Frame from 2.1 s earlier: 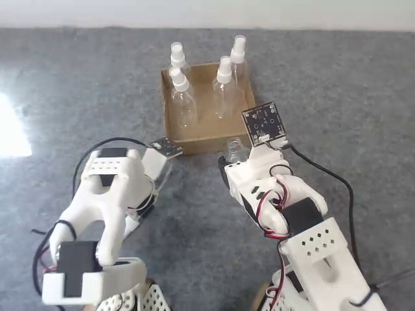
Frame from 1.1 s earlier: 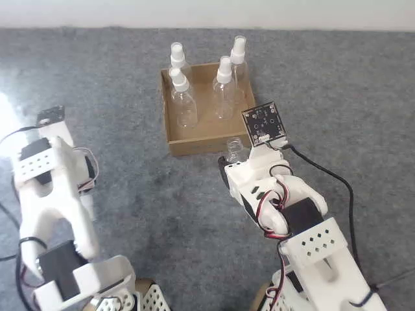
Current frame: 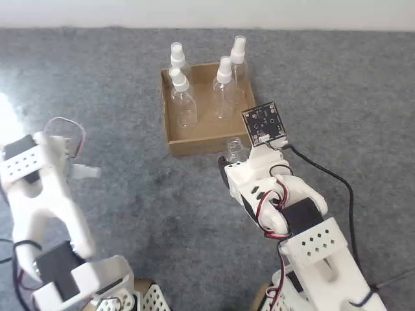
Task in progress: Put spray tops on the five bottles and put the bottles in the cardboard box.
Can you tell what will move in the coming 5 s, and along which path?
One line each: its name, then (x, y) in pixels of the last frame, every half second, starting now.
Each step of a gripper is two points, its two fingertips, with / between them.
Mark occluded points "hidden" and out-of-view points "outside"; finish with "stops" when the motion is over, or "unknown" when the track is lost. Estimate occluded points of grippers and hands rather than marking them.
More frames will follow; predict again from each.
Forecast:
white spray top with dip tube: (81, 171) (81, 175) (79, 179) stops
left gripper: (70, 178)/(71, 163) (64, 180)/(65, 158) (49, 179)/(52, 154) (43, 176)/(53, 152) (38, 173)/(53, 154) (33, 166)/(54, 156) (39, 154)/(61, 159) (51, 151)/(67, 169) (61, 157)/(73, 181) (71, 164)/(79, 190) (77, 165)/(83, 191)

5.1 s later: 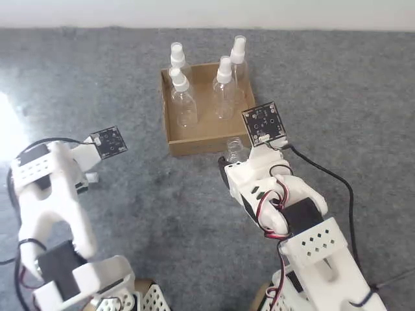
white spray top with dip tube: (79, 179) (79, 179) (77, 177) (74, 174) (71, 171) hidden hidden hidden hidden hidden hidden
clear plastic bottle: (236, 161) (236, 161) (236, 161) (236, 161) (236, 161) (236, 161) (236, 161) (236, 161) (236, 161) (239, 162) (244, 166)
left gripper: (78, 165)/(84, 190) (82, 168)/(89, 188) (80, 166)/(88, 183) (78, 163)/(86, 178) (76, 161)/(84, 174) (66, 147)/(75, 160) (59, 136)/(70, 148) (57, 129)/(70, 137) (56, 124)/(71, 129) (57, 122)/(72, 124) (56, 120)/(73, 118)

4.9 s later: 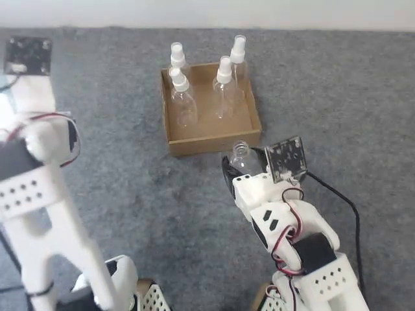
white spray top with dip tube: hidden hidden (82, 121) (106, 119) (111, 117) (117, 125) (121, 133) (124, 135) (142, 141) (163, 148) (182, 152)
clear plastic bottle: (245, 166) (242, 167) (236, 170) (223, 179) (210, 186) (200, 191) (196, 193) (194, 196) (194, 196) (197, 194) (205, 191)
left gripper: (55, 121)/(71, 119) (62, 118)/(80, 114) (72, 115)/(93, 109) (90, 112)/(114, 104) (87, 111)/(112, 98) (92, 121)/(119, 108) (96, 130)/(124, 117) (100, 131)/(127, 119) (122, 130)/(146, 124) (148, 134)/(170, 132) (172, 138)/(193, 142)
right gripper: (225, 156)/(252, 148) (221, 157)/(247, 147) (215, 160)/(239, 148) (199, 173)/(222, 157) (187, 183)/(208, 165) (175, 187)/(195, 168) (170, 187)/(190, 168) (169, 190)/(187, 172) (169, 190)/(188, 171) (171, 189)/(190, 169) (181, 184)/(199, 164)

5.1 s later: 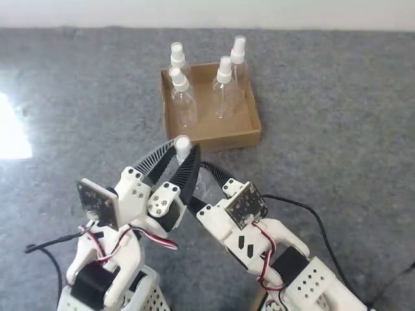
white spray top with dip tube: (185, 153) (190, 164) (196, 166) (213, 153) (233, 138) (245, 127) (249, 118) (237, 123) (240, 134) (245, 153) (261, 149)
clear plastic bottle: (206, 190) (209, 189) (212, 186) (220, 177) (232, 166) (233, 156) (227, 147) (213, 154) (209, 150) (204, 144) (223, 134)
left gripper: (177, 139)/(197, 144) (178, 144)/(204, 155) (167, 142)/(199, 154) (144, 135)/(179, 142) (144, 140)/(178, 145) (166, 151)/(198, 160) (182, 161)/(216, 177) (186, 161)/(218, 181) (181, 157)/(213, 176) (171, 152)/(205, 170) (163, 154)/(199, 165)
right gripper: (184, 183)/(201, 163) (186, 181)/(204, 161) (189, 176)/(208, 157) (199, 164)/(223, 150) (215, 150)/(243, 141) (220, 137)/(252, 133) (218, 127)/(252, 126) (205, 133)/(240, 132) (205, 133)/(233, 130) (207, 133)/(225, 127) (225, 125)/(244, 121)

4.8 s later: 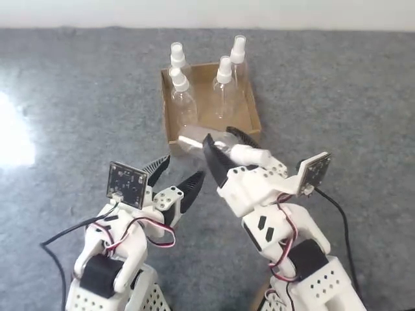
white spray top with dip tube: (246, 155) (273, 145) (279, 139) (275, 128) hidden hidden hidden hidden hidden hidden hidden
clear plastic bottle: (206, 143) (239, 129) (250, 126) (252, 126) (248, 121) (244, 115) (241, 110) hidden hidden hidden hidden
left gripper: (170, 154)/(204, 171) (143, 155)/(179, 159) (112, 157)/(148, 154) (101, 160)/(136, 154) stops
right gripper: (209, 133)/(227, 127) (240, 119)/(260, 116) (249, 115)/(270, 113) (244, 111)/(268, 109) (238, 103)/(262, 101) (231, 96)/(257, 94) (226, 91)/(254, 88) (232, 97)/(259, 93) (229, 103)/(255, 99) (225, 102)/(252, 98) (222, 101)/(249, 97)

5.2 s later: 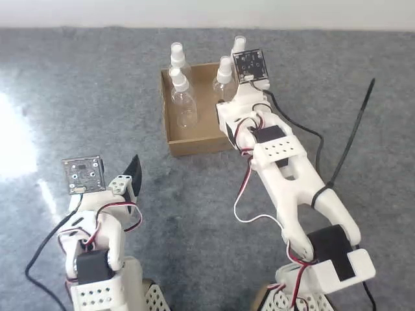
left gripper: (101, 160)/(137, 154) (101, 160)/(137, 154) (101, 160)/(137, 154) (101, 159)/(137, 153) (101, 159)/(137, 152) (101, 159)/(137, 152) (106, 158)/(138, 153) (116, 156)/(134, 154) (122, 157)/(128, 155) (125, 157)/(131, 156) (128, 157)/(133, 157)
right gripper: (220, 101)/(248, 97) (221, 105)/(248, 101) (221, 110)/(248, 104) (222, 114)/(249, 108) (222, 117)/(254, 109) (225, 121)/(257, 113) (230, 134)/(259, 126) (239, 157)/(259, 153) (248, 173)/(258, 172) (253, 182)/(263, 181) (257, 189)/(266, 189)

